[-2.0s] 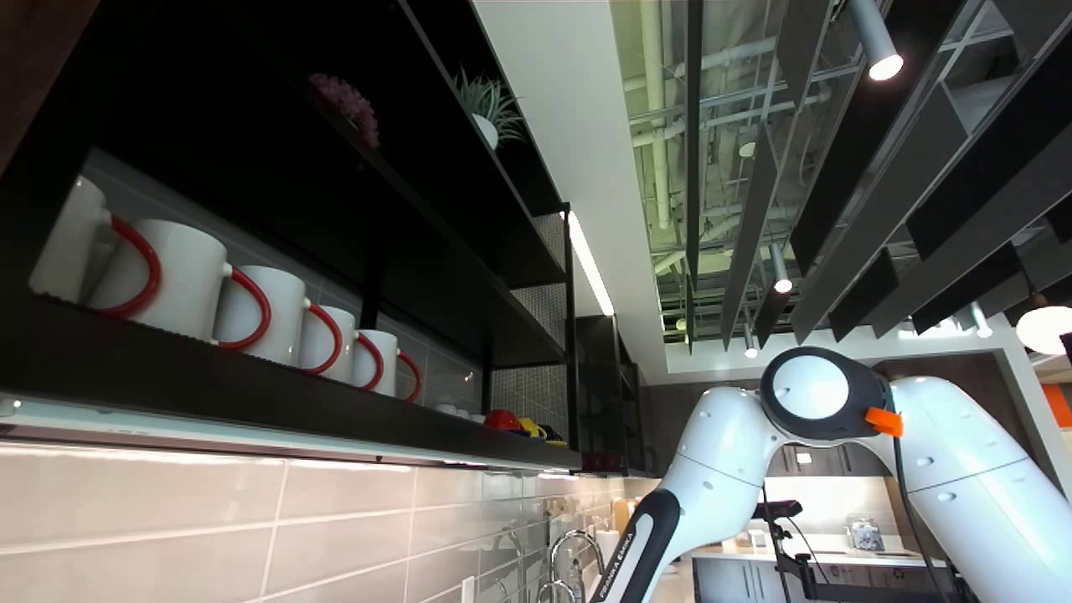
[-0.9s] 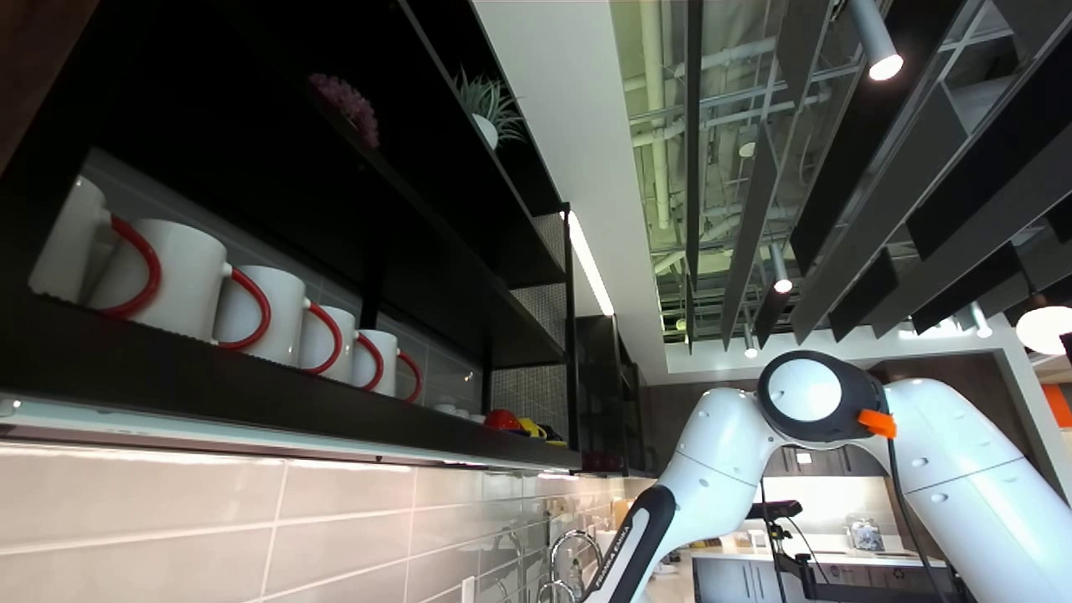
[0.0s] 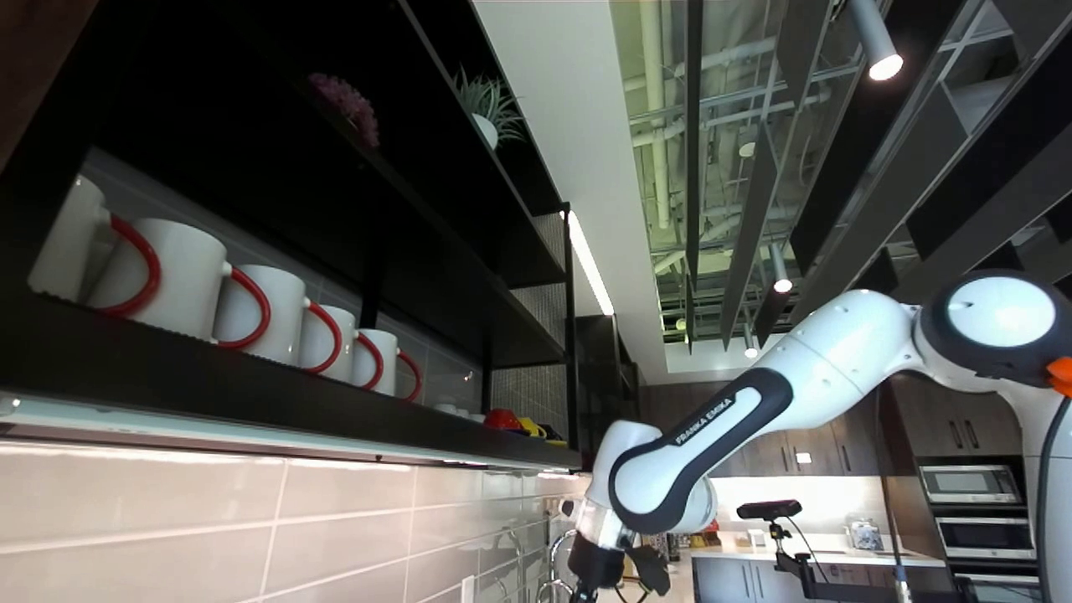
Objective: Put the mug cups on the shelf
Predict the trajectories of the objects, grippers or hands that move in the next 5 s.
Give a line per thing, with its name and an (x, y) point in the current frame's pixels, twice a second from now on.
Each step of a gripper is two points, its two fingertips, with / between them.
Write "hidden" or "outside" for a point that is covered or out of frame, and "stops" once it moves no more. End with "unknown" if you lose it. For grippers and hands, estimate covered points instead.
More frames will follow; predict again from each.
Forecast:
white patterned mug with teal print: hidden (576, 598) (573, 581) (570, 484) (559, 417) (557, 400) (557, 394) (539, 386) (513, 383) (497, 384) (487, 387)
gripper: outside (578, 578)/(577, 578) (578, 572)/(577, 573) (577, 455)/(576, 456) (567, 387)/(567, 386) (565, 388)/(564, 388) (564, 378)/(563, 378) (547, 371)/(546, 371) (519, 369)/(519, 368) (504, 366)/(503, 366) (492, 374)/(492, 374)

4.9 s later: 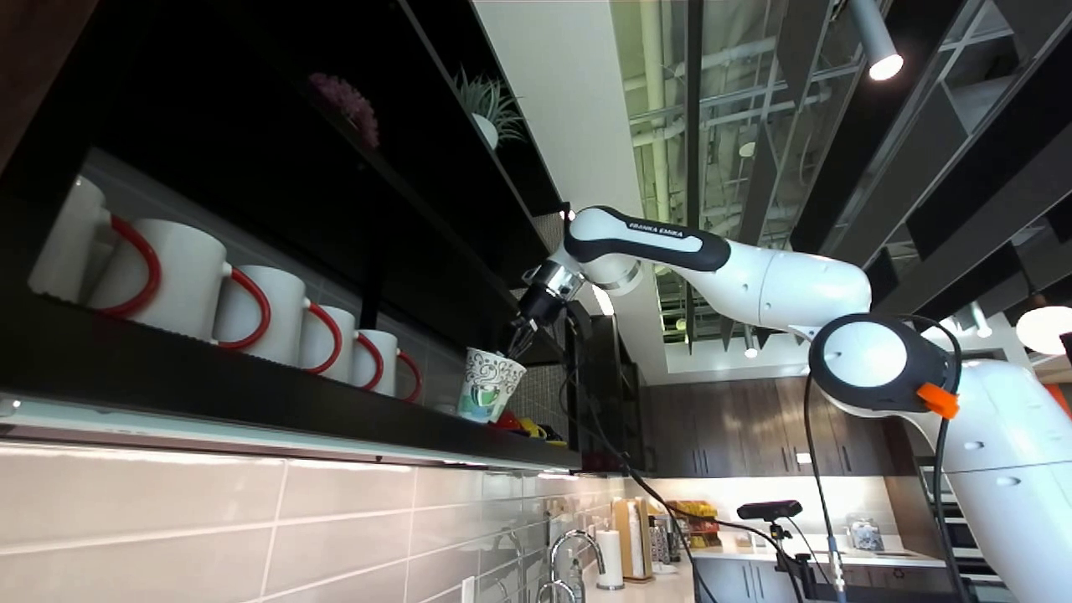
gripper: (494, 373)/(493, 373) (489, 376)/(488, 376) (489, 382)/(483, 379) (495, 382)/(482, 376) (495, 375)/(481, 368) (495, 355)/(479, 346) (504, 349)/(482, 336) (513, 360)/(488, 344) (519, 383)/(491, 367) (513, 392)/(496, 383) (504, 392)/(502, 391)

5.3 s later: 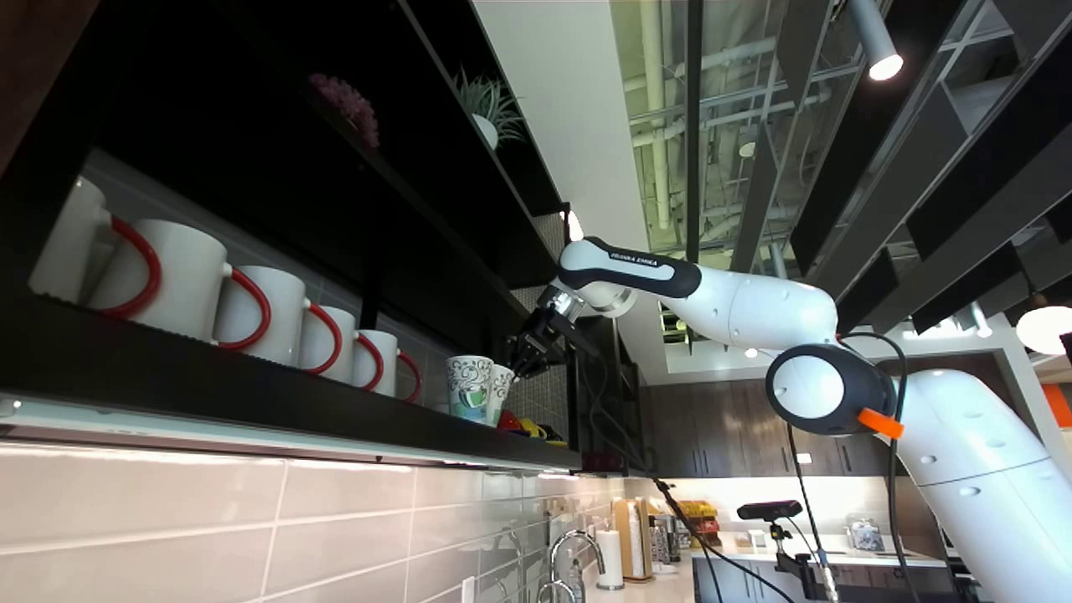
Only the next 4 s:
gripper: (503, 389)/(502, 388) (506, 385)/(504, 384) (510, 389)/(507, 387) (518, 390)/(498, 382) (526, 366)/(496, 353) (539, 346)/(514, 333) (561, 348)/(541, 334) (573, 367)/(556, 354) (582, 382)/(569, 370)

